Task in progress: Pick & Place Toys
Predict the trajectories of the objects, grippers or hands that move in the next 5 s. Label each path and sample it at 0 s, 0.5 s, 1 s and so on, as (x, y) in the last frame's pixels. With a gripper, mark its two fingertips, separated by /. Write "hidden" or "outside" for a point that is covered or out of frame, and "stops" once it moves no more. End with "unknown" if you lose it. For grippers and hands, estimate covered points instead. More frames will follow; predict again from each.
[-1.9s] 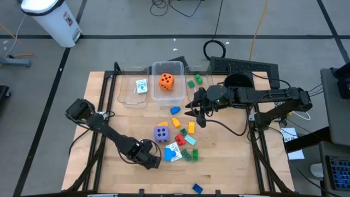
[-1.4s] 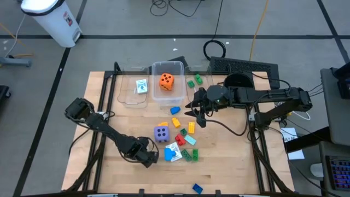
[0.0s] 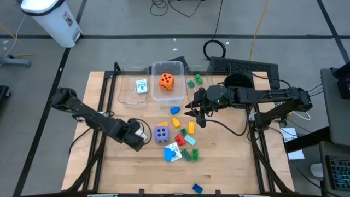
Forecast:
white card box: (138, 140) (138, 140) (138, 140) (137, 140) (137, 140) (137, 141) (138, 141) (138, 139) (137, 129) (135, 119) (130, 96)
robot's left gripper: (127, 134)/(135, 140) (129, 129)/(136, 135) (126, 131)/(135, 139) (130, 130)/(139, 139) (131, 130)/(140, 139) (134, 133)/(143, 143) (134, 136)/(142, 145) (134, 137)/(141, 144) (132, 136)/(140, 142) (134, 118)/(142, 118) (136, 90)/(142, 88)

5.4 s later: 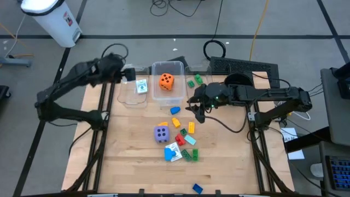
white card box: (126, 78) (132, 76) (134, 78) (136, 82) (137, 84) (138, 84) stops
robot's left gripper: (123, 76)/(134, 74) (128, 75)/(139, 75) (130, 78)/(140, 79) (132, 83)/(142, 84) (133, 86)/(143, 85) (134, 84)/(143, 84) (134, 84)/(143, 84) (133, 84)/(144, 83) (134, 84)/(146, 84) (134, 71)/(143, 71) (151, 71)/(157, 74)

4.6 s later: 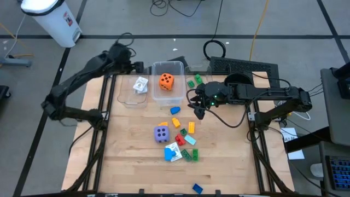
robot's left gripper: (135, 68)/(144, 68) (155, 77)/(161, 80) (176, 115)/(181, 121) (170, 133)/(174, 139) (161, 126)/(165, 136) (166, 129)/(168, 139) (163, 123)/(165, 138) (162, 125)/(164, 140) (161, 121)/(163, 136) (159, 124)/(160, 138) (161, 127)/(162, 141)
robot's right gripper: (188, 105)/(191, 101) (189, 117)/(190, 112) (193, 144)/(192, 139) (189, 144)/(187, 140) (187, 132)/(185, 128) (188, 132)/(187, 128) (187, 133)/(187, 129) (187, 134)/(186, 129) (187, 133)/(186, 129) (186, 127)/(187, 123) (186, 127)/(186, 123)

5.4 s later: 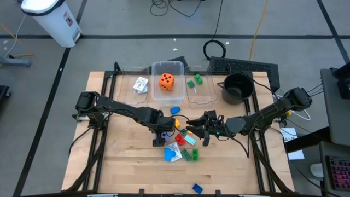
purple die: (161, 134) (161, 134) (162, 134) (161, 131) (153, 113) (153, 87) (165, 82) (169, 86) (171, 89) stops
robot's left gripper: (162, 126)/(163, 140) (163, 126)/(163, 140) (163, 125)/(164, 138) (160, 123)/(161, 135) (150, 106)/(153, 117) (149, 80)/(155, 91) (162, 74)/(167, 84) (167, 79)/(171, 88) (170, 85)/(174, 94) stops
robot's right gripper: (186, 127)/(186, 123) (186, 127)/(186, 123) (186, 128)/(186, 123) (186, 128)/(186, 123) (185, 123)/(186, 119) (184, 119)/(185, 115) (188, 110)/(190, 105) (199, 109)/(201, 104) stops

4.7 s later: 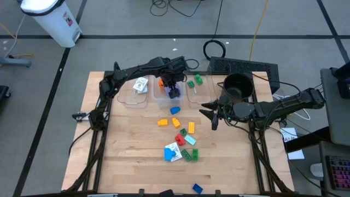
robot's left gripper: (171, 84)/(175, 95) (171, 85)/(175, 95) (171, 85)/(175, 95) (170, 85)/(174, 96) (170, 77)/(174, 86) (177, 62)/(181, 70) (189, 95)/(191, 103) (166, 108)/(168, 115) (151, 121)/(153, 126) (157, 143)/(159, 147) (158, 152)/(161, 154)
robot's right gripper: (199, 110)/(201, 105) (199, 110)/(201, 105) (199, 110)/(202, 106) (200, 111)/(202, 106) (200, 109)/(202, 104) (199, 105)/(202, 101) (192, 116)/(194, 113) (183, 126)/(185, 123) (181, 131)/(182, 126) (180, 140)/(181, 134) (182, 139)/(184, 133)

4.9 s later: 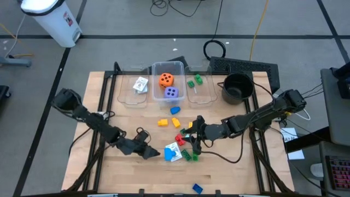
large blue block: (170, 154) (170, 154) (169, 155) (169, 156) (168, 157) (174, 148) (170, 118) (168, 113) stops
robot's left gripper: (157, 152)/(160, 154) (161, 151)/(164, 152) (166, 153)/(170, 155) (168, 154)/(170, 155) (171, 155)/(171, 155) (177, 145)/(177, 145) (170, 115)/(170, 115) (168, 110)/(168, 110) (168, 110)/(168, 110) (168, 112)/(168, 113) (168, 108)/(165, 112)
robot's right gripper: (182, 139)/(183, 133) (183, 139)/(184, 134) (182, 136)/(183, 131) (182, 136)/(183, 131) (182, 136)/(183, 131) (181, 128)/(182, 123) (180, 115)/(181, 111) (171, 116)/(172, 111) (169, 116)/(169, 112) stops

